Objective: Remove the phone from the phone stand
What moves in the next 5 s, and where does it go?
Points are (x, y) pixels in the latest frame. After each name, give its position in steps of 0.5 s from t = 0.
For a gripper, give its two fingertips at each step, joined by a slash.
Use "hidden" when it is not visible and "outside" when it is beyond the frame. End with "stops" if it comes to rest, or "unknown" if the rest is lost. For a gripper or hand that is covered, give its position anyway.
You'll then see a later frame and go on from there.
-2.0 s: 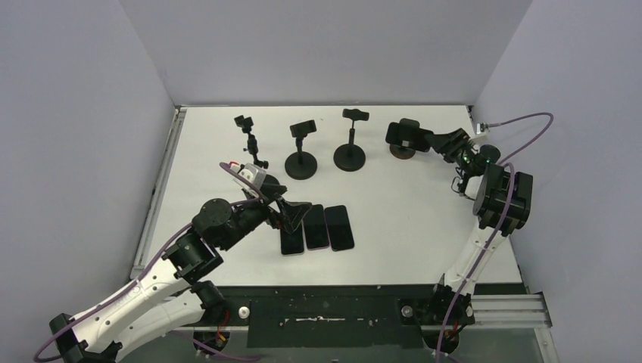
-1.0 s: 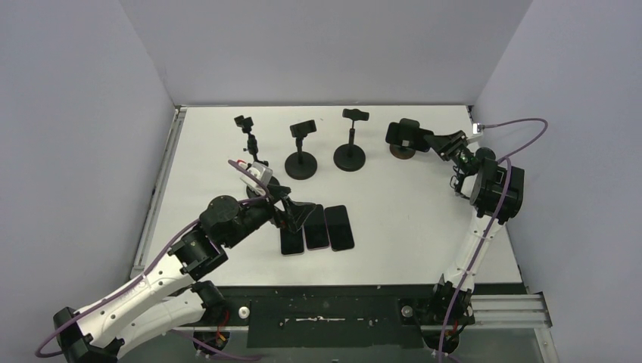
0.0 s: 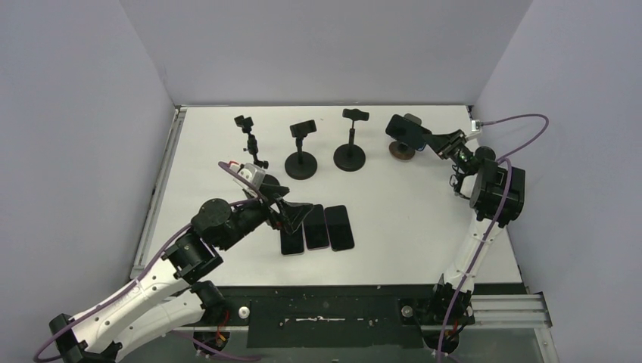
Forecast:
black phone with blue edge: (408, 132) (405, 136) (403, 132) (393, 131) (378, 134) (359, 139) (345, 144) (341, 148) (337, 157) (332, 172) (333, 183)
robot's left gripper: (289, 188)/(312, 204) (285, 193)/(307, 208) (286, 194)/(306, 208) (295, 190)/(314, 202) (308, 179)/(324, 181) (326, 160)/(337, 158) (331, 151)/(338, 149) (335, 143)/(337, 143) (335, 148)/(336, 147) (336, 175)/(337, 176) (339, 188)/(339, 189)
robot's right gripper: (424, 136)/(425, 137) (420, 136)/(422, 137) (421, 131)/(423, 132) (411, 131)/(413, 132) (390, 144)/(391, 145) (374, 149)/(373, 149) (370, 149)/(369, 150) (364, 154)/(363, 154) (358, 158)/(360, 159) (346, 183)/(356, 173) (342, 188)/(346, 181)

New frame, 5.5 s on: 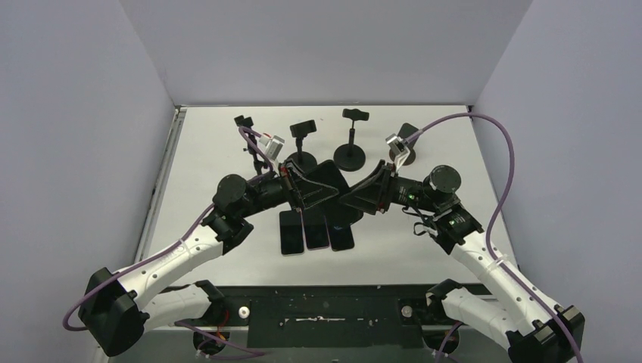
black phone with blue edge: (333, 194) (335, 196) (344, 203) (361, 216) (368, 220) stops
robot's left gripper: (337, 187)/(338, 188) (337, 189)/(337, 192) (307, 191)/(316, 202) (279, 205)/(294, 213) (274, 210)/(293, 217) stops
robot's right gripper: (339, 198)/(340, 194) (341, 205)/(341, 203) (350, 198)/(353, 197) (364, 221)/(368, 221) (370, 225)/(374, 225) (369, 224)/(372, 224) (366, 223)/(369, 223) (365, 224)/(367, 225) (361, 228)/(367, 229) (361, 228)/(372, 231) (371, 227)/(387, 231)

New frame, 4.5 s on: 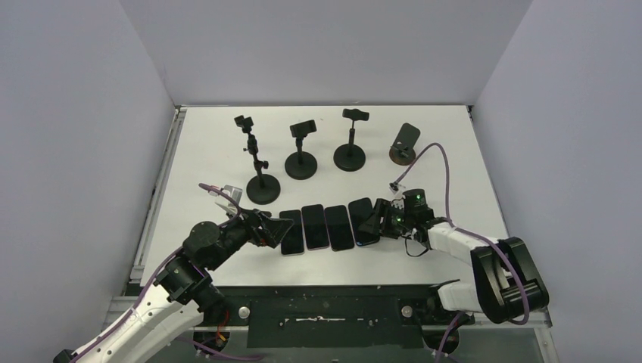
robot's left gripper: (271, 213)/(292, 220) (271, 213)/(292, 220) (271, 213)/(292, 220) (271, 213)/(292, 220) (264, 212)/(287, 215) (254, 224)/(279, 219) (259, 240)/(281, 234) (268, 234)/(288, 228) (273, 231)/(294, 226) (276, 228)/(298, 223) (258, 214)/(285, 200)
robot's right gripper: (361, 228)/(372, 231) (371, 227)/(387, 231) (371, 221)/(387, 224) (359, 225)/(374, 227) (354, 225)/(368, 228) (358, 225)/(374, 228) (362, 223)/(378, 226) (364, 217)/(380, 219) (366, 218)/(382, 219) (368, 218)/(384, 219) (367, 201)/(387, 201)

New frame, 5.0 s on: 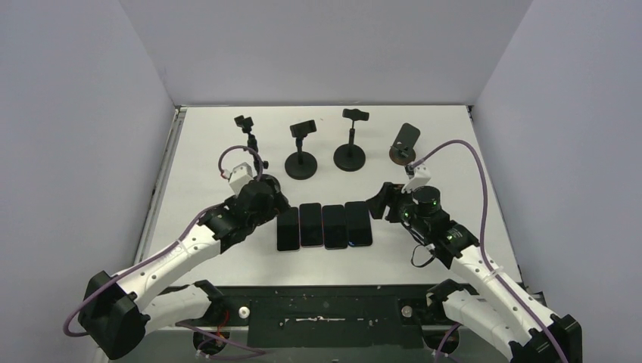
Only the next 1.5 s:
robot's left gripper: (259, 213)/(286, 200) (258, 202)/(289, 193) (234, 134)/(271, 131) (203, 108)/(241, 105)
robot's right gripper: (367, 202)/(386, 202) (366, 169)/(394, 179) (378, 106)/(419, 111) (429, 95)/(472, 97)

